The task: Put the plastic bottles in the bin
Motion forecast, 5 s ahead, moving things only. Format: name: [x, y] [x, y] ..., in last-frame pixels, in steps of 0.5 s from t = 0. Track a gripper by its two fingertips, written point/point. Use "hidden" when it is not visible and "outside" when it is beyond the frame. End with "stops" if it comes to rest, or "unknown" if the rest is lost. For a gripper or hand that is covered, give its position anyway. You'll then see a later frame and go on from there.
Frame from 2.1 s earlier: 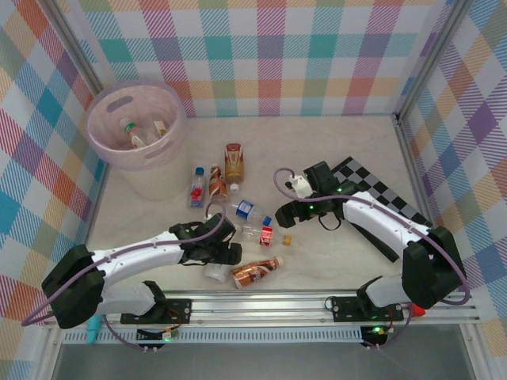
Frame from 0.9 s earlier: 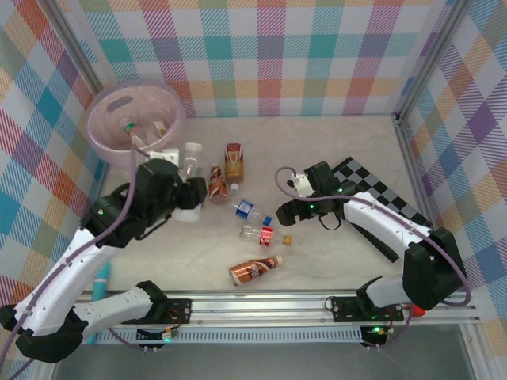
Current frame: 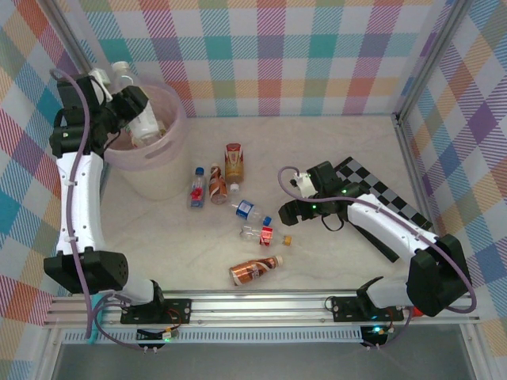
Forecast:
clear bottle with white cap: [136, 105] [140, 114] [143, 123] [147, 127] [150, 130] [154, 133] stops
brown coffee bottle with cream cap: [254, 269] [254, 269] [254, 269] [254, 269] [254, 269] [254, 269] [254, 269] [254, 269] [250, 266] [250, 262] [256, 245]
left gripper: [147, 101]/[126, 112] [152, 108]/[128, 120] [157, 116]/[131, 128] [177, 143]/[150, 149] [202, 175]/[174, 174] [226, 207]/[197, 199] [245, 247]/[223, 232] [258, 279]/[244, 259] [254, 276]/[242, 258] [254, 272]/[242, 256] [258, 256]/[244, 240]
right gripper: [284, 216]/[308, 209] [284, 216]/[309, 209] [284, 215]/[309, 209] [288, 212]/[313, 206] [293, 207]/[318, 203] [298, 203]/[322, 199] stops

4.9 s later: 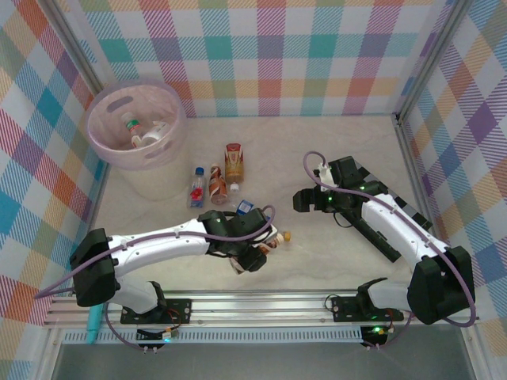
brown coffee bottle with cream cap: [257, 253] [252, 214] [224, 154] [164, 108] [154, 107] [159, 112] [163, 113] stops
left gripper: [258, 264]/[245, 248] [256, 225]/[240, 210] [232, 167]/[212, 157] [175, 114]/[153, 120] [164, 104]/[145, 112] [165, 108]/[147, 116] [165, 110]/[138, 120] [152, 111]/[124, 120] [179, 142]/[150, 144] [225, 194]/[197, 186] [260, 237]/[241, 217]

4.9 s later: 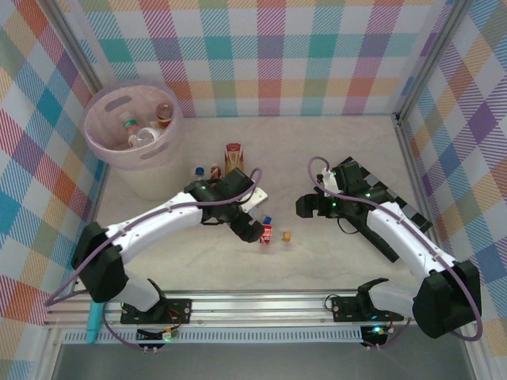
clear bottle with red label and yellow cap: [264, 234] [265, 234] [269, 237] [271, 236] [268, 220] [240, 165] [193, 145] [146, 124] [130, 117] [137, 119] [138, 119]
left gripper: [258, 235]/[238, 215] [267, 245]/[251, 225] [266, 251]/[252, 233] [266, 250]/[254, 237] [263, 237]/[249, 224] [241, 184]/[223, 175] [200, 158]/[182, 156] [158, 132]/[140, 137] [145, 121]/[125, 130] [150, 121]/[126, 129] [144, 113]/[118, 122]

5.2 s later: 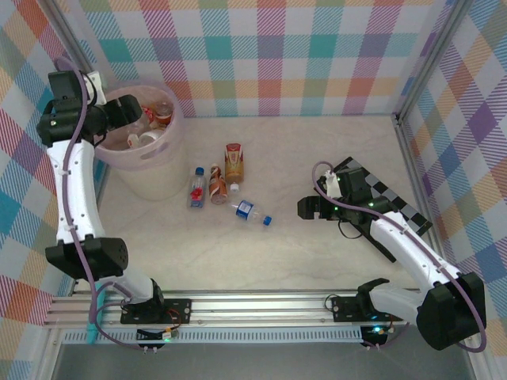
clear bottle with blue label and blue cap: [249, 211] [249, 211] [249, 211] [249, 211] [249, 213] [249, 214] [250, 210] [253, 194] [232, 157] [165, 122] [112, 103]
left gripper: [140, 108]/[113, 119] [170, 153]/[140, 163] [208, 173]/[182, 188] [246, 194]/[224, 212] [250, 195]/[233, 216] [255, 197]/[239, 218] [257, 195]/[240, 211] [261, 180]/[242, 194] [241, 148]/[220, 158] [173, 113]/[153, 126] [120, 96]/[101, 110]

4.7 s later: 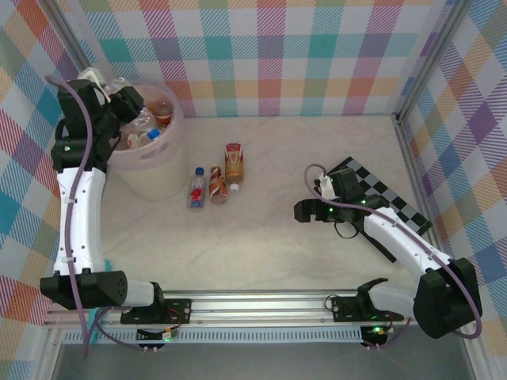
clear bottle with blue label and blue cap: [134, 108] [97, 100] [101, 120] [109, 128] [116, 135] stops
left gripper: [142, 99]/[123, 114] [105, 94]/[87, 108] [113, 107]/[93, 116] [125, 107]/[101, 114] [133, 104]/[106, 110] [151, 102]/[120, 107] [200, 124]/[170, 127] [241, 148]/[214, 149] [252, 161]/[226, 161] [253, 166]/[227, 166] [252, 168]/[228, 168]

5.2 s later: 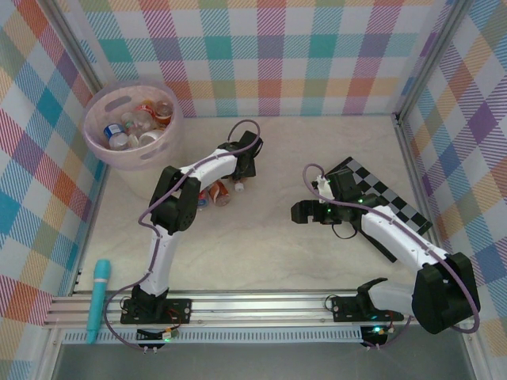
amber tea bottle with red and gold label: [238, 165] [243, 157] [249, 145] [240, 130] [169, 96] [121, 95] [112, 104] [116, 111] [118, 114] stops
left gripper: [250, 169]/[229, 169] [254, 162]/[233, 161] [261, 152]/[239, 150] [253, 138]/[229, 136] [184, 106]/[158, 110] [139, 102]/[113, 109] [130, 108]/[103, 111] [129, 111]/[104, 112] [129, 111]/[104, 111] [134, 111]/[108, 111] [148, 110]/[119, 112]

